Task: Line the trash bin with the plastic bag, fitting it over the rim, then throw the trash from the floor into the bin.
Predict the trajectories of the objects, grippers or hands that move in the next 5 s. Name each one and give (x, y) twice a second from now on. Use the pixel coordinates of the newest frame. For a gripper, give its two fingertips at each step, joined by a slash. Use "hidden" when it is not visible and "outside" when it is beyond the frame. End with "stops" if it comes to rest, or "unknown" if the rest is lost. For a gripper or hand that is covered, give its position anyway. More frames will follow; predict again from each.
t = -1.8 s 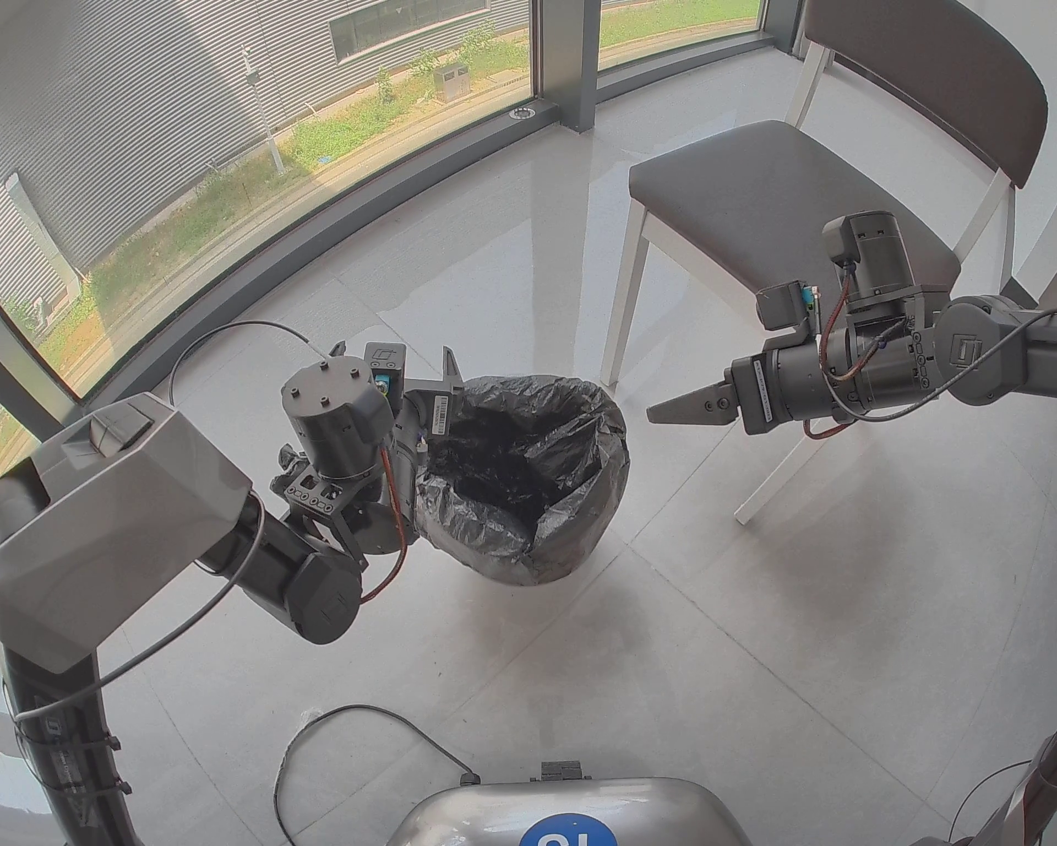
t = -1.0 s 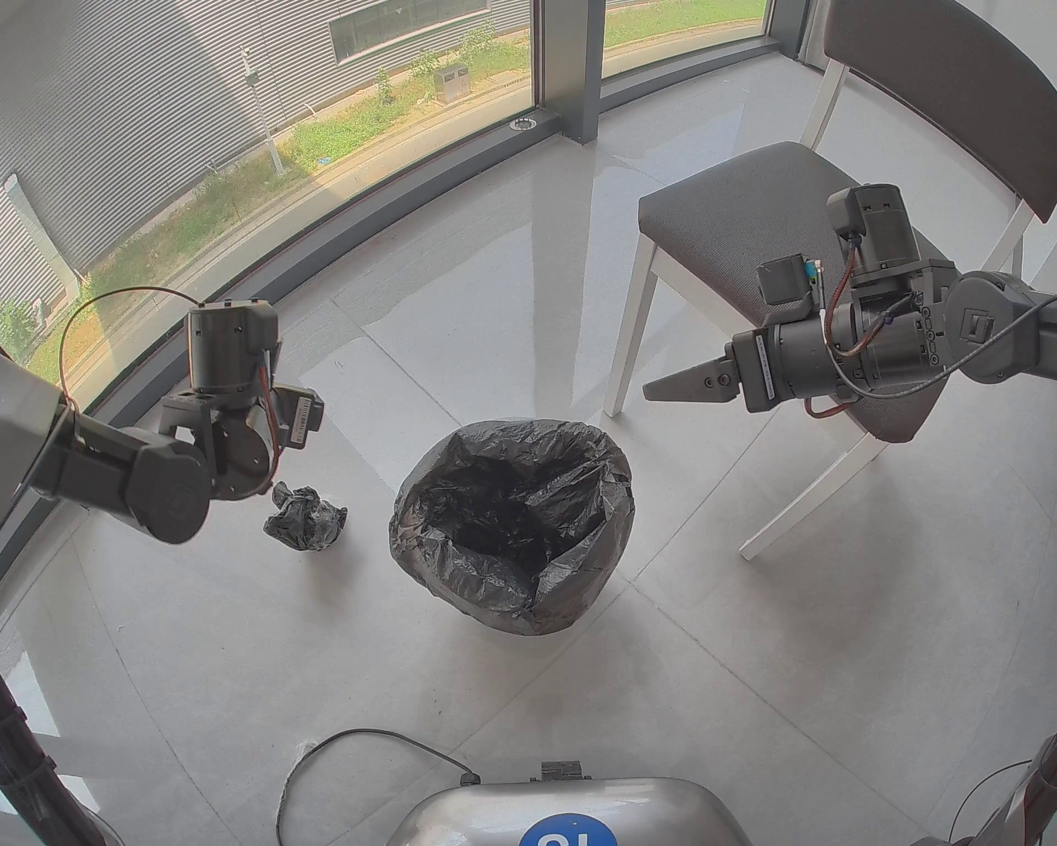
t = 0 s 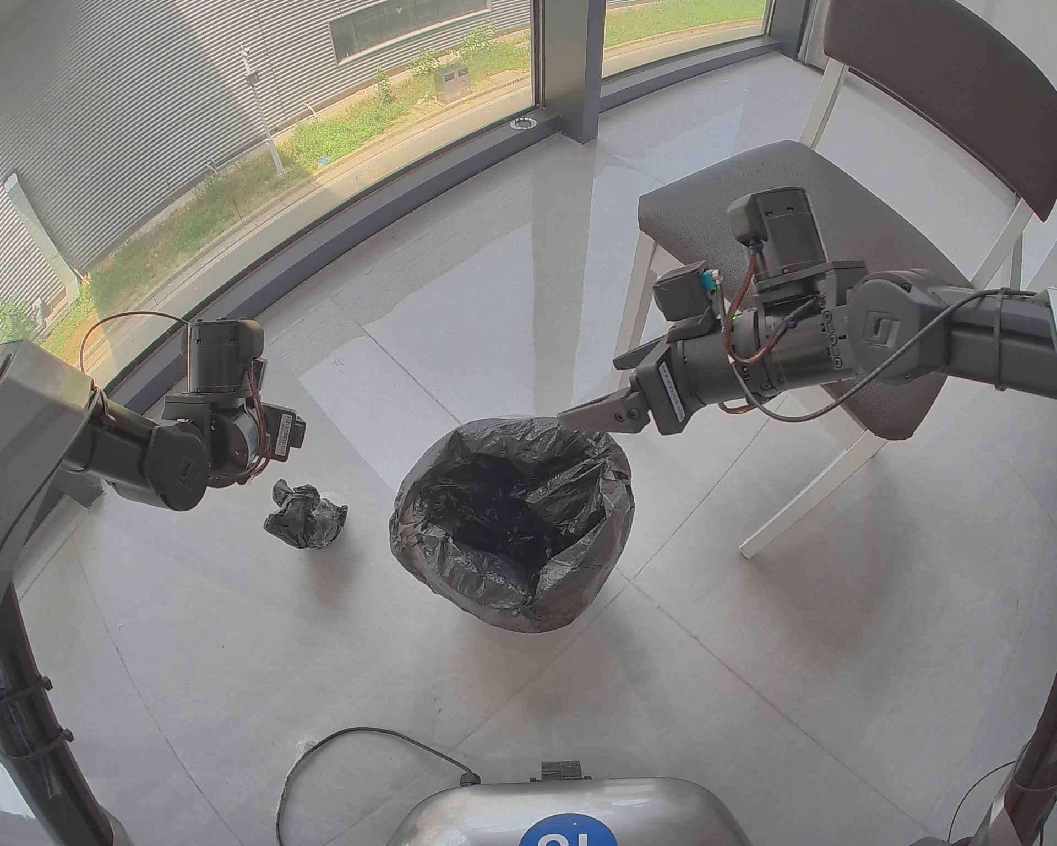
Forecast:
crumpled black plastic wad: (306, 517) (306, 517) (306, 517) (306, 517) (306, 517) (306, 518) (307, 520) (339, 474) (385, 356) (404, 352) (452, 417)
robot's left gripper: (221, 400)/(295, 420) (235, 416)/(307, 438) (252, 439)/(320, 461) (248, 470)/(311, 492) (250, 480)/(311, 500) (261, 492)/(320, 512) (294, 507)/(297, 508) (321, 448)/(324, 449) (352, 314)/(356, 314) (364, 307)/(368, 307) (417, 410)/(421, 411)
robot's right gripper: (561, 417)/(615, 366) (547, 450)/(594, 386) (570, 414)/(618, 351) (595, 405)/(642, 341) (605, 410)/(651, 345) (612, 412)/(658, 345) (616, 407)/(661, 339) (626, 415)/(671, 349) (647, 441)/(693, 384) (652, 457)/(700, 404) (653, 463)/(701, 408)

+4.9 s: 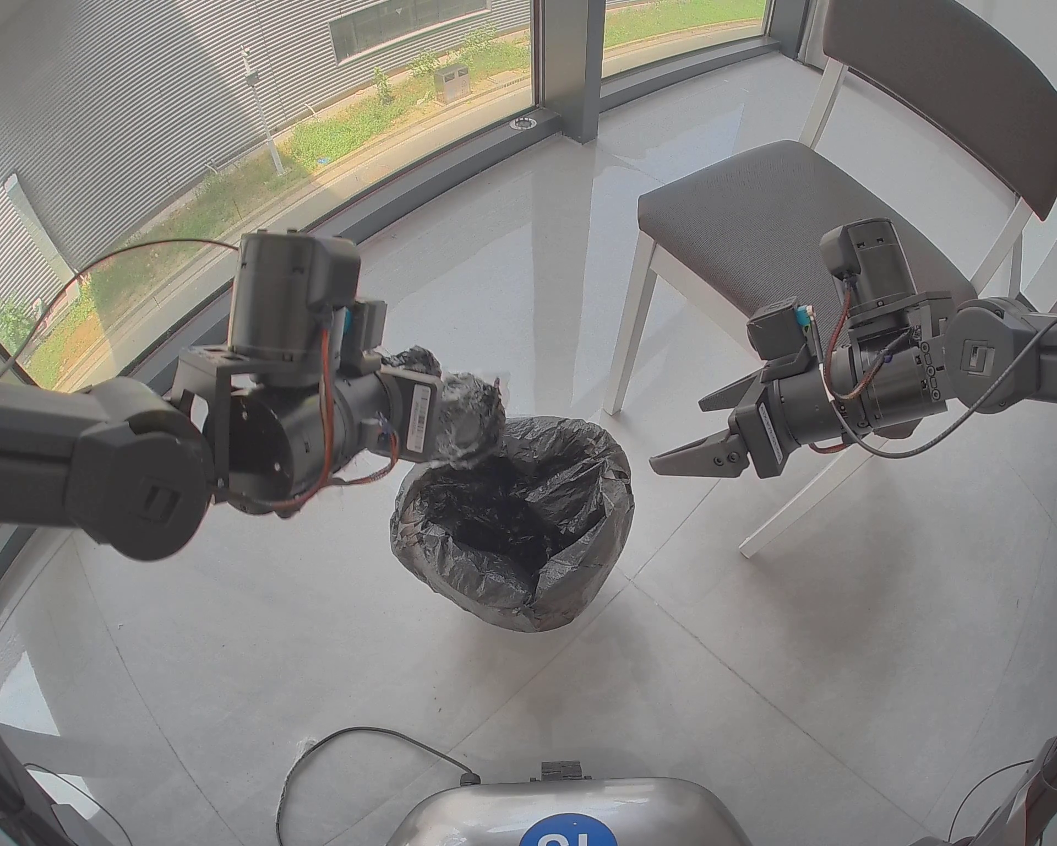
crumpled black plastic wad: (448, 410) (469, 447) (491, 484) (505, 510) (508, 520) (512, 528) stops
robot's left gripper: (404, 382)/(408, 383) (457, 465)/(461, 467) (486, 480)/(490, 481) (448, 466)/(522, 487) (453, 463)/(536, 485) (456, 457)/(540, 476) (407, 402)/(501, 418) (307, 368)/(415, 368) (95, 405)/(197, 399) outside outside
robot's right gripper: (654, 462)/(702, 407) (643, 463)/(691, 405) (641, 446)/(687, 383) (647, 442)/(693, 373) (661, 467)/(704, 392) (658, 459)/(702, 385) (692, 469)/(736, 404) (801, 427)/(858, 402) (946, 533)/(997, 495) (1023, 652)/outside (1027, 729)/outside

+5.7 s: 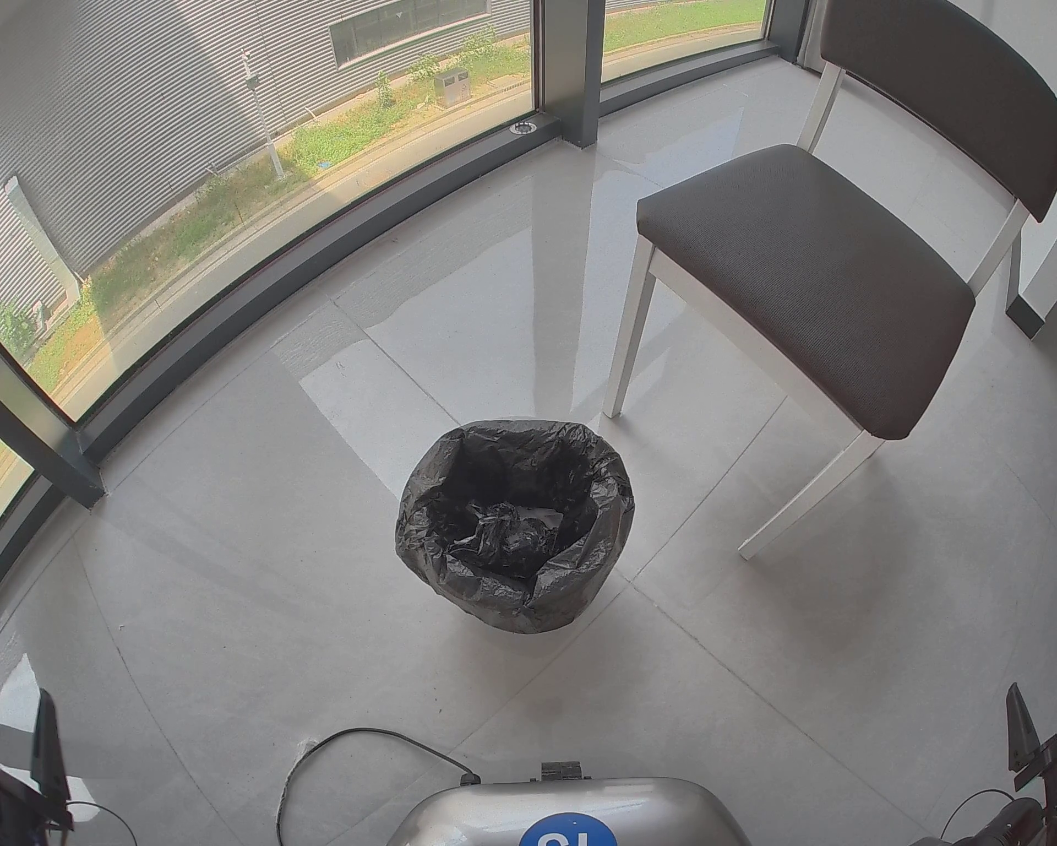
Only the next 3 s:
robot's left gripper: outside/(46, 696) (58, 710)/(136, 755) stops
robot's right gripper: (1017, 683)/outside (998, 700)/outside (979, 722)/(1035, 675) stops

